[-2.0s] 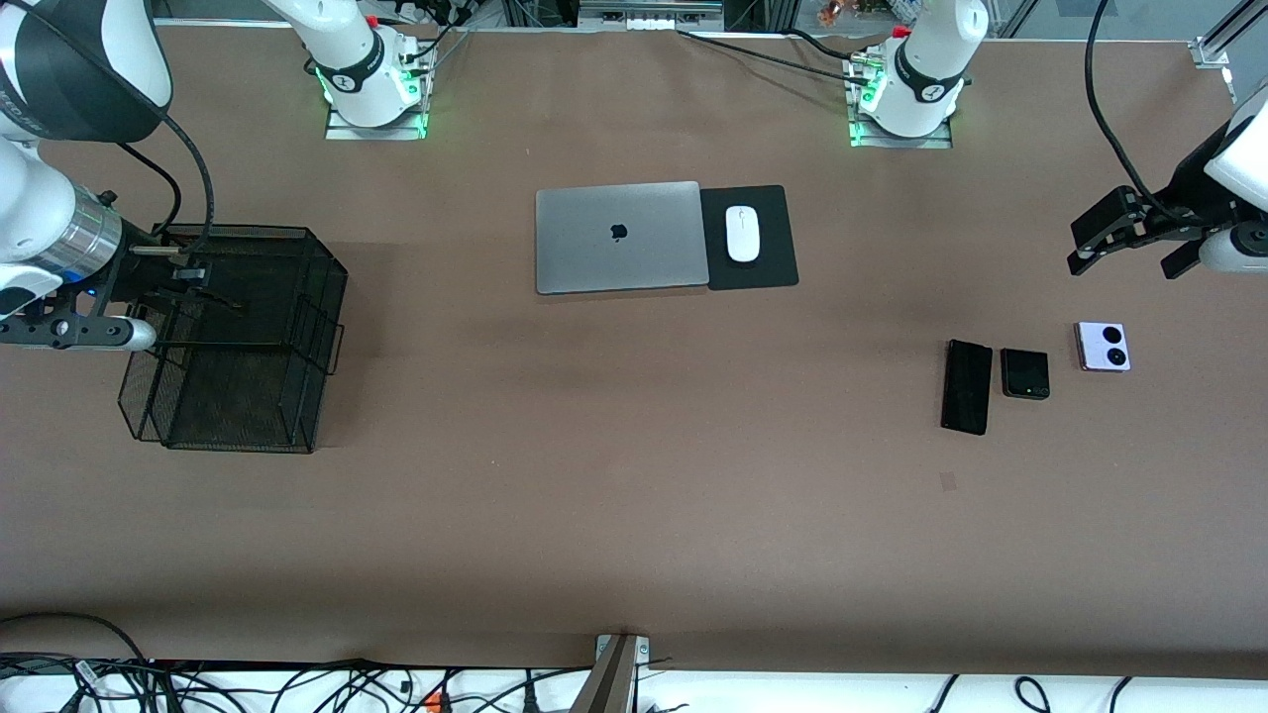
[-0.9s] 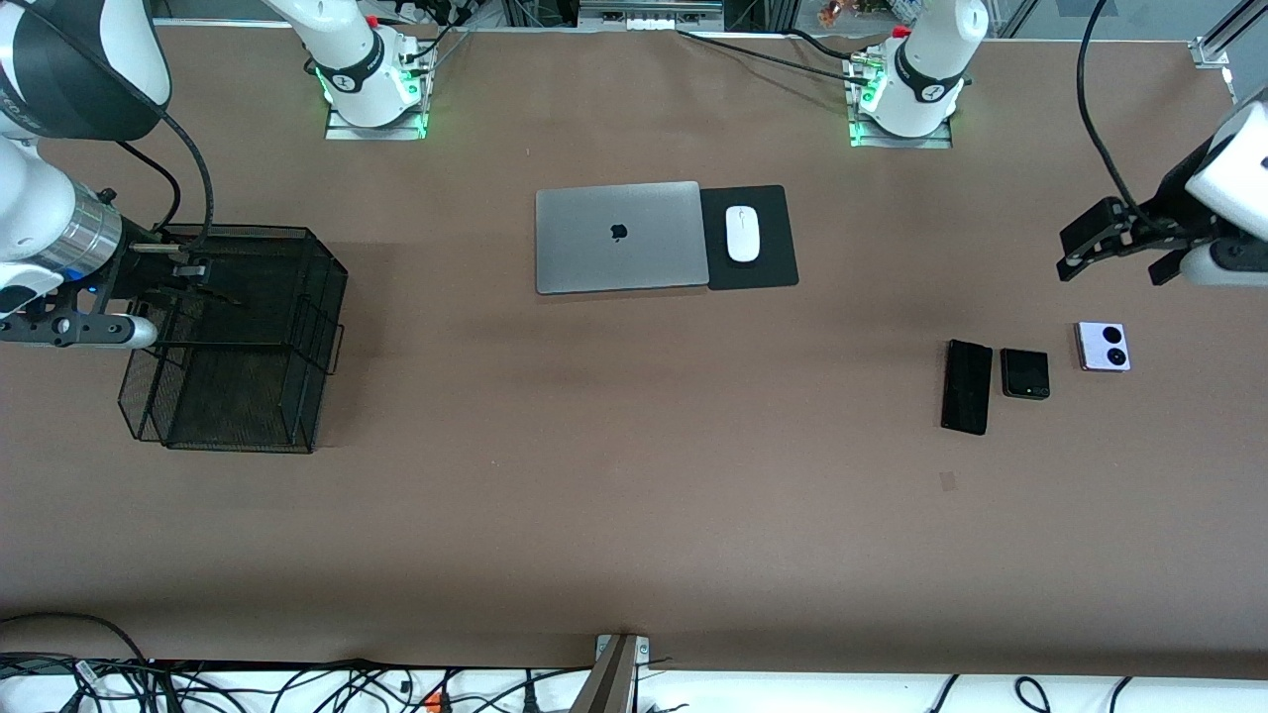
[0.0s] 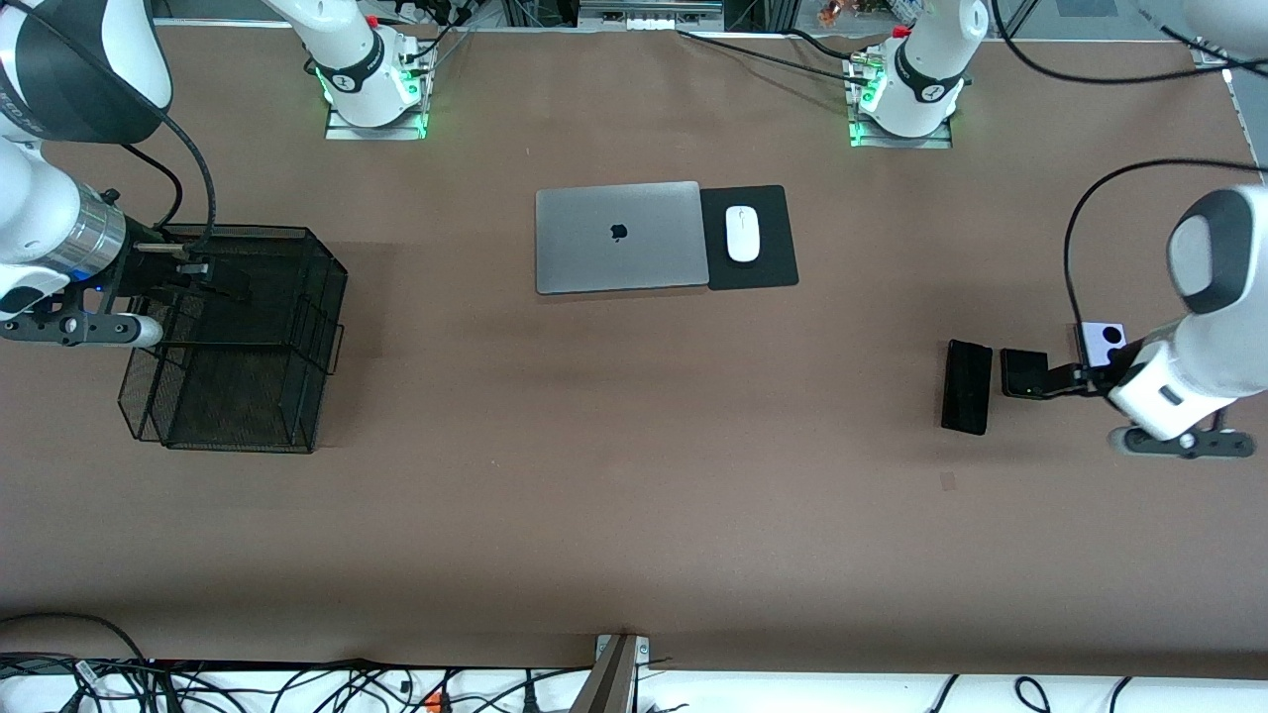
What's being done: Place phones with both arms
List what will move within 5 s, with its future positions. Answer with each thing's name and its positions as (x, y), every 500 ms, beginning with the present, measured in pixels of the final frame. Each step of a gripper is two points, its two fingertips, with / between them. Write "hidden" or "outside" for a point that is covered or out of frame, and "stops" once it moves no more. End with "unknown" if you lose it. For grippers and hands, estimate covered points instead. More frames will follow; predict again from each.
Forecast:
long black smartphone: (967, 386) (967, 386) (967, 386) (967, 386) (967, 386) (967, 386) (967, 386) (967, 386) (967, 389) (960, 399) (932, 414)
robot's left gripper: (1045, 392)/(1114, 395) (967, 404)/(1028, 414) (939, 390)/(993, 401) (956, 375)/(1010, 387) (944, 379)/(996, 391) (947, 382)/(998, 393) (942, 384)/(992, 395) (940, 387)/(988, 397) (943, 389)/(985, 398) (944, 397)/(986, 406) (905, 417)/(950, 422)

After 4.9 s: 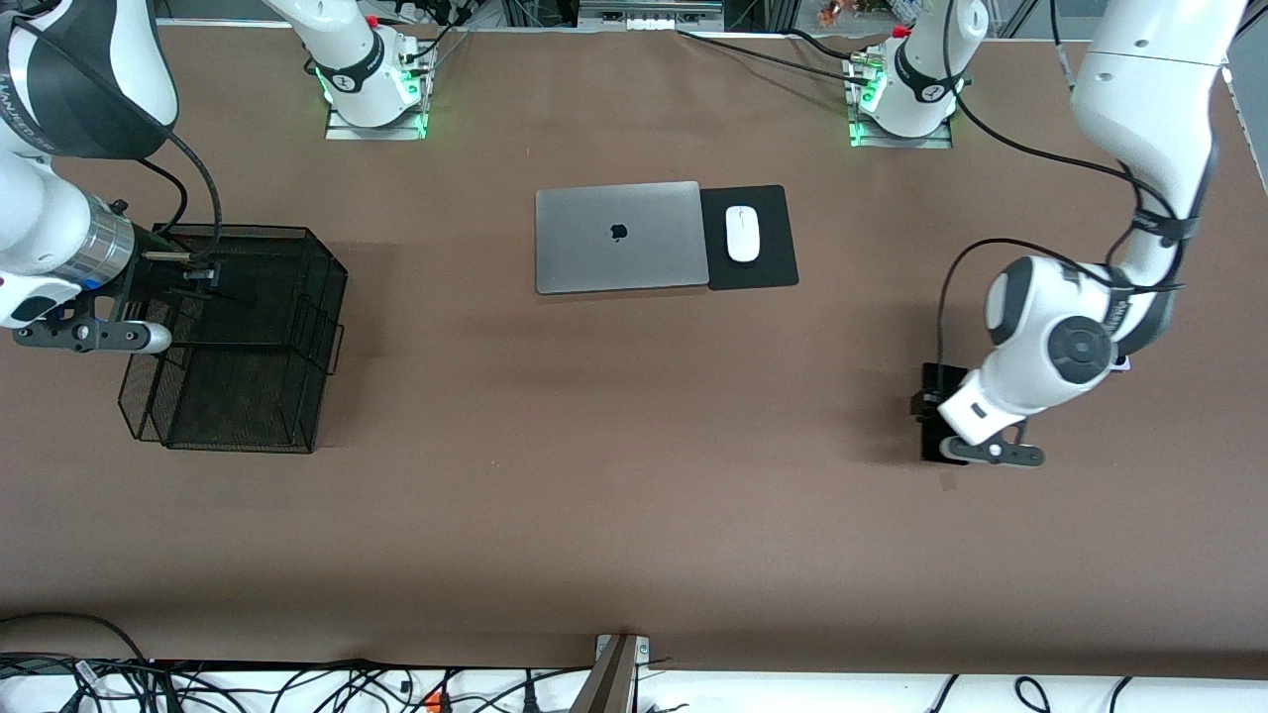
long black smartphone: (945, 414) (833, 410) (729, 397) (664, 388) (632, 388) (620, 382) stops
robot's left gripper: (918, 416)/(963, 422) (806, 416)/(850, 413) (703, 404)/(745, 398) (637, 390)/(679, 384) (607, 395)/(648, 389) (597, 388)/(637, 382) (591, 387)/(641, 381) (604, 389)/(655, 382) (675, 398)/(731, 396) (800, 408)/(860, 414) (893, 404)/(954, 416)
robot's right gripper: (178, 300)/(248, 303) (178, 300)/(249, 303) (178, 300)/(249, 303) (178, 300)/(249, 303) (178, 300)/(249, 303) (178, 300)/(249, 303) (178, 300)/(249, 303) (178, 300)/(249, 303) (196, 299)/(267, 300) (366, 311)/(433, 301) (515, 350)/(573, 334)

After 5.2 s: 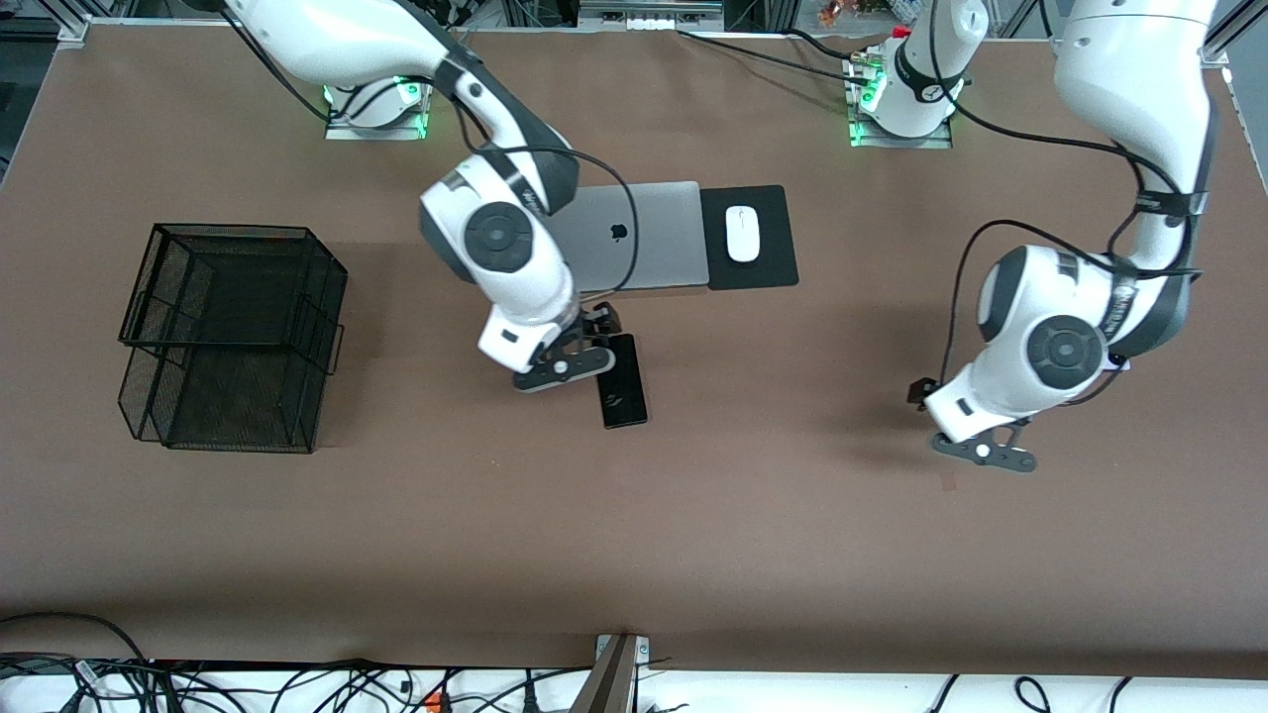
long black smartphone: (618, 380) (618, 380) (618, 380) (618, 380) (618, 380) (618, 380) (618, 380) (617, 381) (605, 389) (511, 380) (367, 360)
robot's left gripper: (924, 405)/(983, 419) (996, 401)/(1056, 415) (1015, 385)/(1072, 398) (1013, 373)/(1067, 385) (1008, 368)/(1061, 377) (998, 370)/(1050, 378) (996, 371)/(1048, 378) (997, 373)/(1048, 379) (1000, 375)/(1051, 381) (1005, 379)/(1047, 383) (999, 392)/(1043, 395)
robot's right gripper: (544, 359)/(600, 343) (576, 369)/(629, 356) (587, 380)/(638, 370) (588, 387)/(638, 377) (590, 385)/(640, 375) (592, 386)/(642, 376) (591, 387)/(640, 377) (591, 389)/(639, 379) (593, 394)/(634, 386) (499, 384)/(549, 385) (312, 358)/(373, 362)

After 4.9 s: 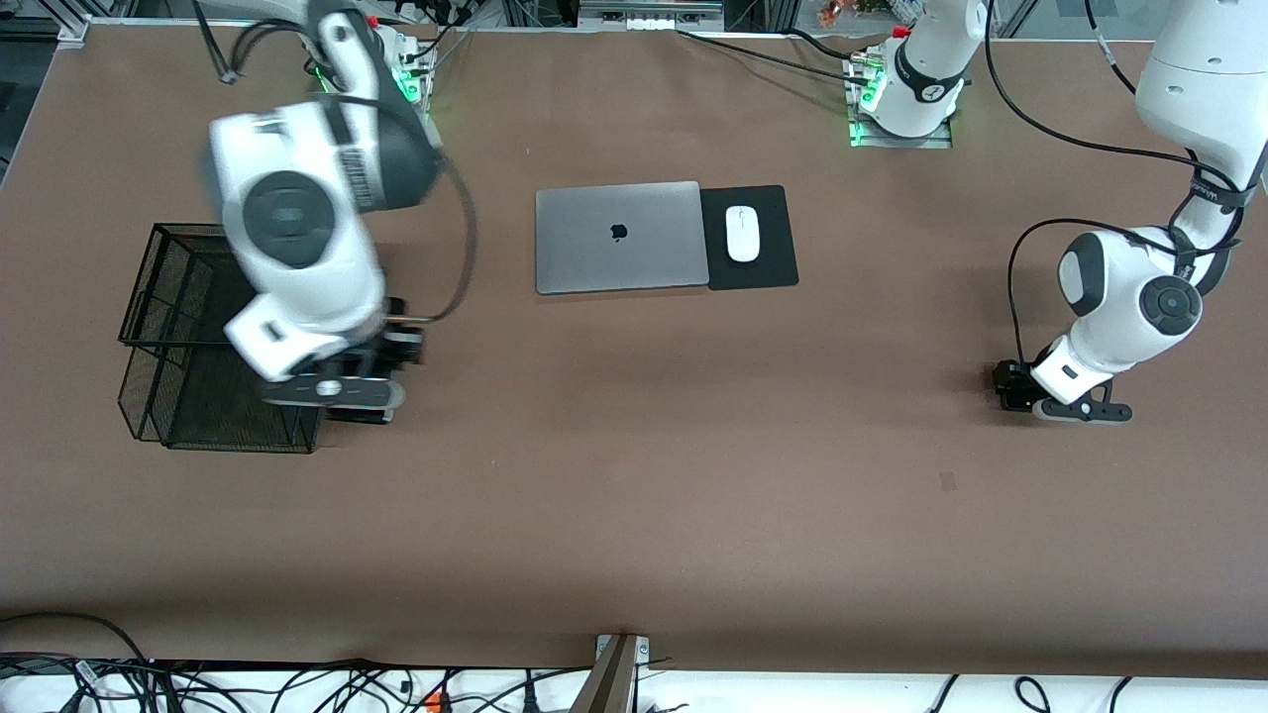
long black smartphone: (367, 360) hidden (175, 304) (179, 283) (176, 283) (175, 285) (178, 289) (182, 293) (192, 293) stops
black folded flip phone: (1022, 386) (976, 403) (921, 408) hidden hidden (634, 374) (611, 371) stops
robot's left gripper: (1000, 389)/(1043, 392) (961, 414)/(1007, 414) (841, 403)/(886, 401) (721, 391)/(765, 386) (658, 384)/(699, 377) (608, 376)/(651, 373) (588, 369)/(630, 370) (584, 374)/(630, 376) (589, 376)/(640, 376) (661, 398)/(716, 399) (812, 421)/(871, 430)
robot's right gripper: (333, 360)/(393, 365) (168, 332)/(229, 333) (141, 310)/(194, 311) (158, 284)/(207, 285) (151, 278)/(199, 283) (157, 284)/(204, 288) (159, 289)/(205, 294) (164, 290)/(209, 296) (151, 292)/(208, 299) (143, 301)/(202, 307) (193, 318)/(255, 318)

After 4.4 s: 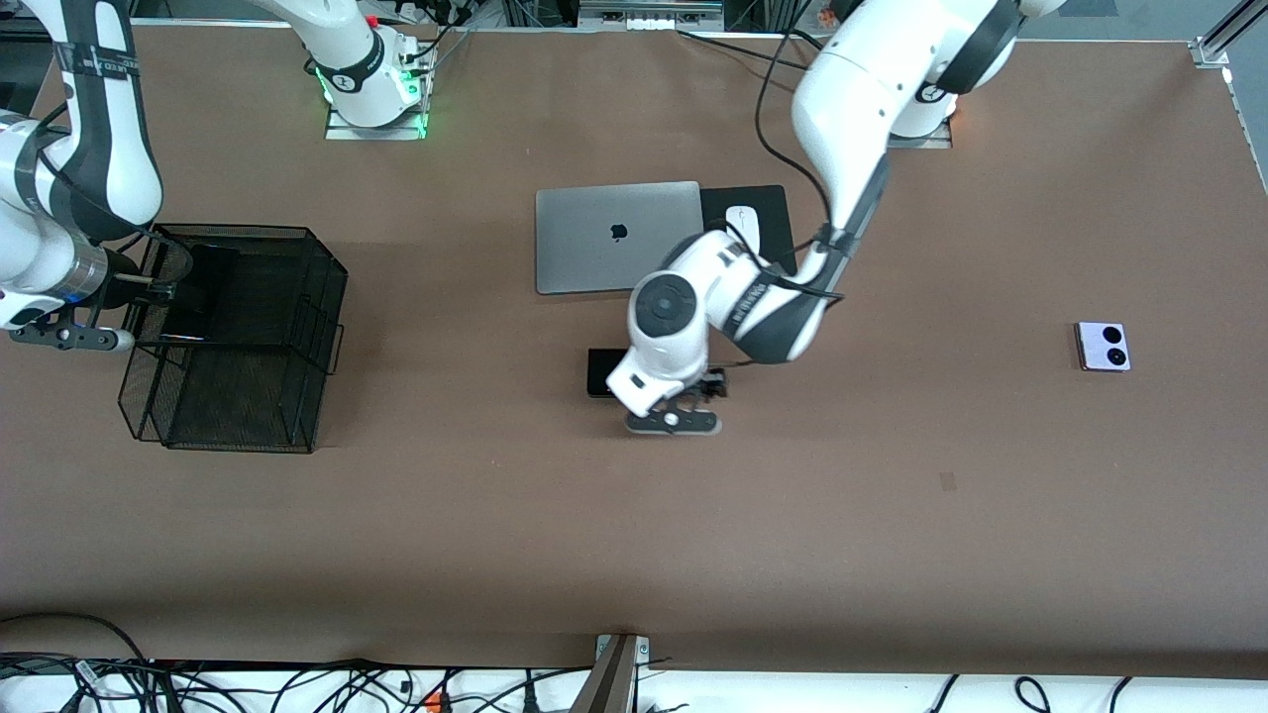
robot's left gripper: (649, 394)/(703, 395) (794, 419)/(852, 427) (901, 422)/(961, 435) (964, 434)/(1024, 451) (1001, 433)/(1061, 448) (1073, 422)/(1133, 433) (1084, 407)/(1142, 415) (1092, 383)/(1149, 384) (1100, 358)/(1155, 355) (1071, 346)/(1122, 344) (1074, 337)/(1127, 341)
robot's right gripper: (142, 300)/(201, 306) (182, 315)/(244, 315) (300, 338)/(364, 343) (468, 364)/(526, 377) (562, 373)/(614, 388) (580, 370)/(630, 384) (580, 369)/(630, 380) (585, 372)/(634, 382) (587, 382)/(637, 387) stops

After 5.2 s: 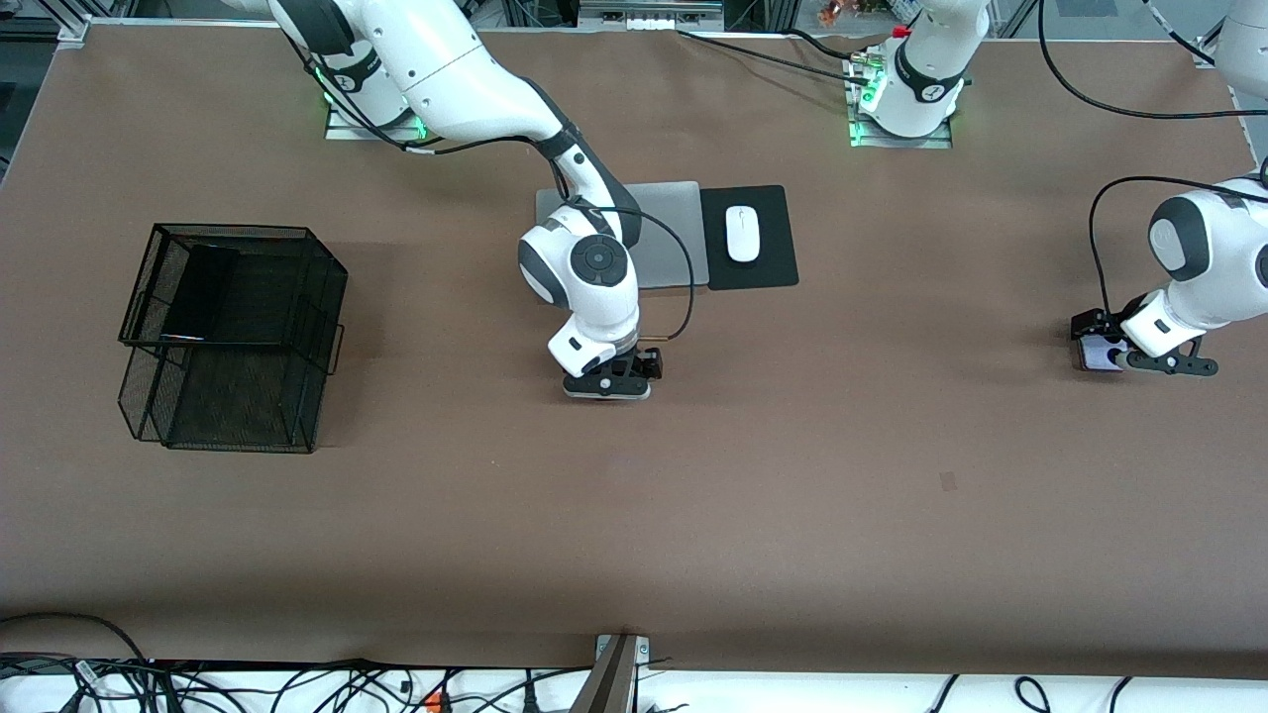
black folded flip phone: (608, 372) (608, 372) (608, 372) (608, 372) (608, 372) (592, 370) (547, 363) hidden (228, 301) (234, 299) (240, 297)
lavender folded flip phone: (1104, 347) (1104, 347) (1107, 347) (1108, 347) (1109, 347) (1109, 347) (1109, 347) (1114, 356) (1118, 371) (1102, 391) (1084, 404)
robot's left gripper: (1075, 335)/(1128, 340) (1079, 339)/(1132, 345) (1086, 347)/(1139, 352) (1083, 356)/(1135, 357) (1081, 359)/(1133, 356) (1083, 360)/(1129, 358) (1083, 361)/(1129, 358) (1091, 371)/(1137, 369) (1096, 385)/(1143, 382) (1088, 404)/(1137, 400) (1052, 428)/(1101, 422)
robot's right gripper: (590, 382)/(640, 385) (590, 381)/(640, 384) (587, 380)/(638, 381) (587, 380)/(637, 381) (588, 380)/(634, 381) (590, 381)/(632, 381) (511, 368)/(560, 371) (337, 342)/(395, 340) (199, 304)/(255, 303) (217, 288)/(266, 291) (225, 285)/(270, 290)

